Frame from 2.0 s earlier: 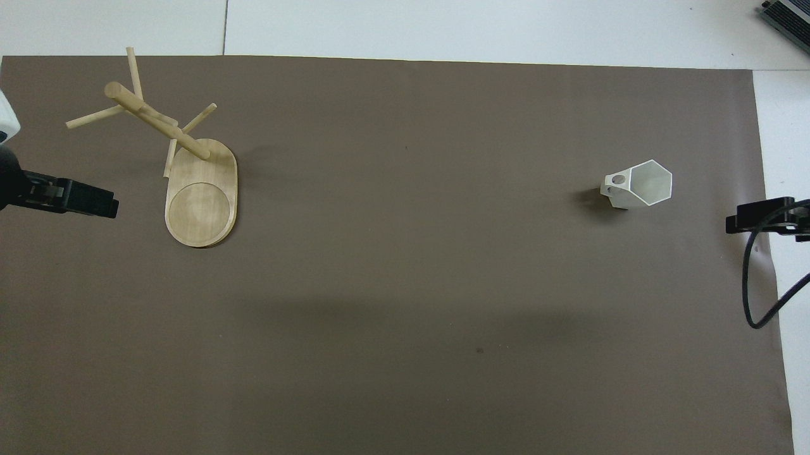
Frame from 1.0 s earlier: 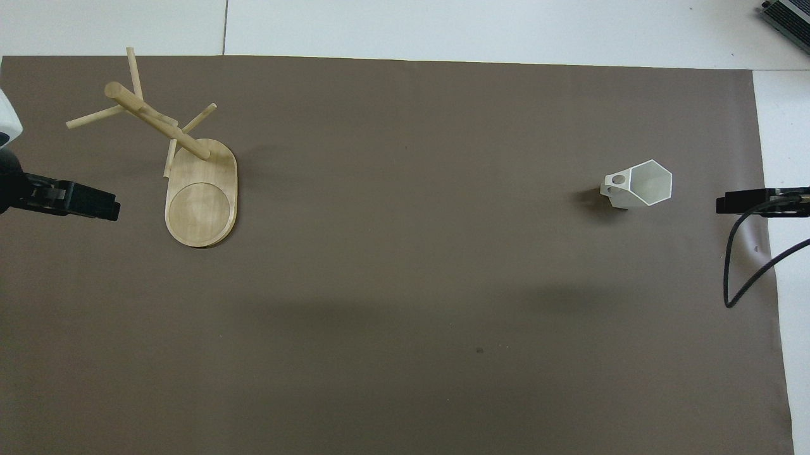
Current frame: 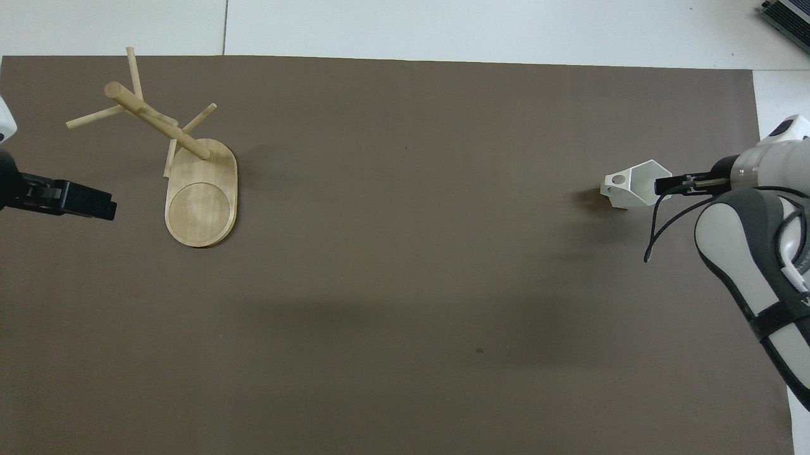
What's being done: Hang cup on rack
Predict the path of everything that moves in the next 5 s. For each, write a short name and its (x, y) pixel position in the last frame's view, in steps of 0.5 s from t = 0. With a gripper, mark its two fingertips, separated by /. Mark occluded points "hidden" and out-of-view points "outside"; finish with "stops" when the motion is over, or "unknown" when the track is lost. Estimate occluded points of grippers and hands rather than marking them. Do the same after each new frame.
white faceted cup: (638, 185) (638, 185) (638, 185) (645, 189) (643, 188) (640, 174) (598, 161) (481, 148) (377, 138) (332, 151) (316, 150)
robot's left gripper: (107, 210)/(34, 201) (106, 210)/(34, 201) (104, 209)/(31, 201) (104, 210)/(31, 201) (103, 210)/(31, 201) (102, 209)/(29, 201) (101, 209)/(29, 201) (100, 210)/(28, 202) (97, 212)/(24, 205) (105, 206)/(35, 211) (135, 188)/(76, 227)
robot's right gripper: (705, 184)/(656, 187) (697, 184)/(650, 187) (692, 186)/(653, 187) (669, 186)/(660, 186) (664, 186)/(662, 186) (674, 174)/(672, 174) (625, 161)/(623, 161) (499, 152)/(497, 151) (402, 146)/(401, 145) (360, 158)/(358, 157) (350, 159)/(349, 158)

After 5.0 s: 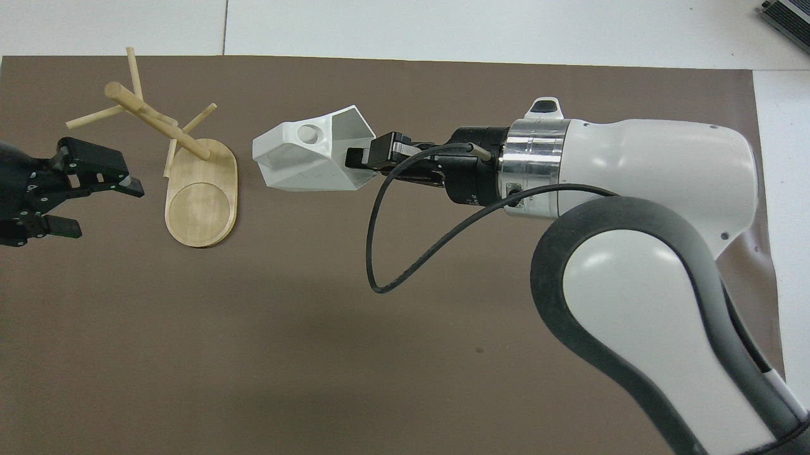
white faceted cup: (316, 150) (287, 152) (283, 154) (284, 154) (284, 152) (285, 151) (287, 150) stops
robot's left gripper: (135, 188)/(76, 227) (178, 166)/(132, 222) (185, 176)/(133, 222) (160, 203)/(100, 206) (191, 229)/(150, 176) (204, 220)/(178, 154) (194, 187)/(167, 116) (256, 209)/(236, 138) (274, 206)/(250, 138) (279, 198)/(254, 131) (283, 198)/(260, 131)
robot's right gripper: (350, 159)/(349, 158) (322, 160)/(319, 159) (318, 162)/(316, 161) (318, 162)/(316, 161) (320, 159)/(318, 159) (320, 158)/(318, 158) stops

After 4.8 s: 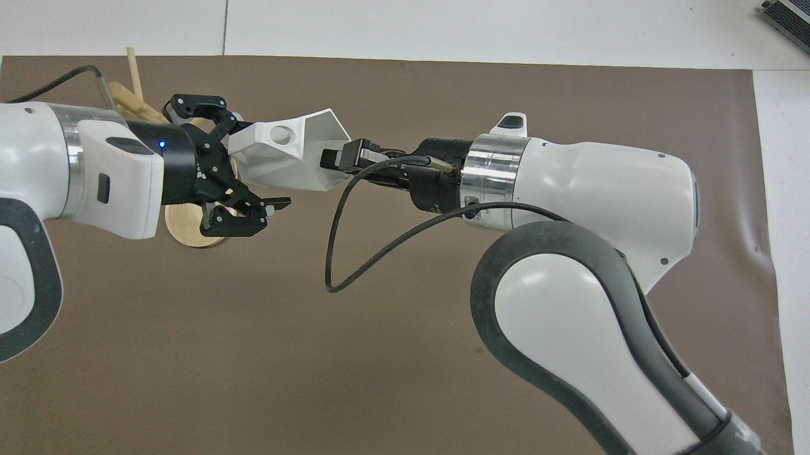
white faceted cup: (291, 153) (292, 155) (292, 155) (293, 155) (297, 151) (297, 148) (302, 147) (301, 146) (286, 142) (264, 140) (241, 146)
robot's left gripper: (283, 198)/(259, 131) (283, 191)/(265, 138) (284, 191)/(266, 139) (284, 191)/(266, 139) (289, 191)/(272, 140) (290, 191)/(273, 140) (288, 189)/(270, 139) (286, 188)/(269, 138) (269, 181)/(250, 133) (258, 181)/(232, 140) (240, 185)/(207, 152)
robot's right gripper: (326, 159)/(324, 158) (327, 161)/(325, 160) (328, 161)/(326, 160) (328, 161)/(326, 160) (333, 168)/(316, 162) (353, 177)/(307, 162) (415, 165)/(372, 155) (569, 133)/(529, 118) (694, 145)/(635, 147) (740, 172)/(676, 176) (748, 207)/(685, 208)

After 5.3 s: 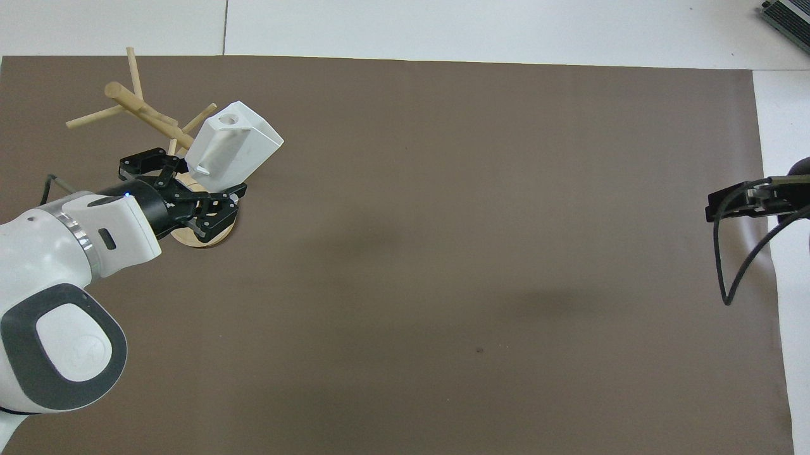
white faceted cup: (233, 147) (216, 145) (218, 147) (214, 142) (209, 137) (204, 135) (197, 134) (188, 134) (181, 135) (171, 134) (180, 128)
robot's left gripper: (240, 184)/(204, 157) (232, 182)/(194, 166) (234, 178)/(197, 167) (233, 174)/(196, 165) (230, 166)/(193, 159) (227, 165)/(191, 160) (219, 162)/(184, 161) (214, 161)/(180, 163) (210, 162)/(178, 166) (200, 160)/(168, 166) (201, 161)/(167, 166)
robot's right gripper: (777, 215)/(710, 214) outside/(745, 226) (798, 236)/(729, 233) (806, 233)/(738, 227) (803, 231)/(736, 225) stops

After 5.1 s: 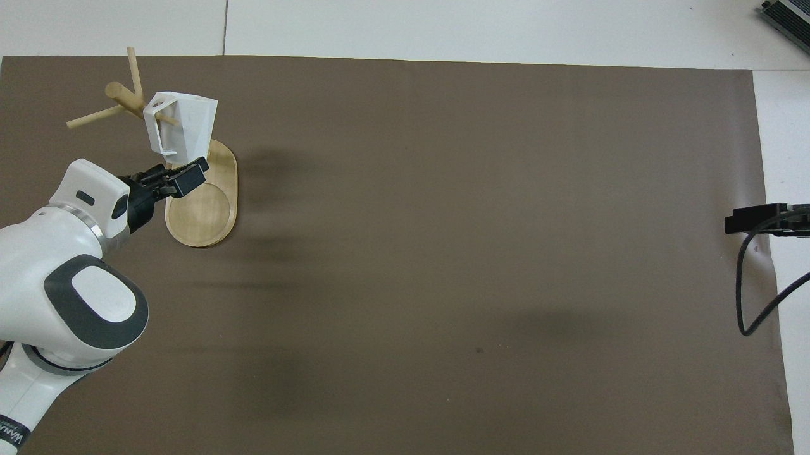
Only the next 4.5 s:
robot's left gripper: (200, 160)/(163, 166) (190, 152)/(147, 160) (147, 162)/(98, 159) (76, 179)/(10, 171) (89, 201)/(14, 188) (82, 231)/(5, 219) (65, 236)/outside (57, 238)/outside (48, 236)/outside (47, 232)/outside

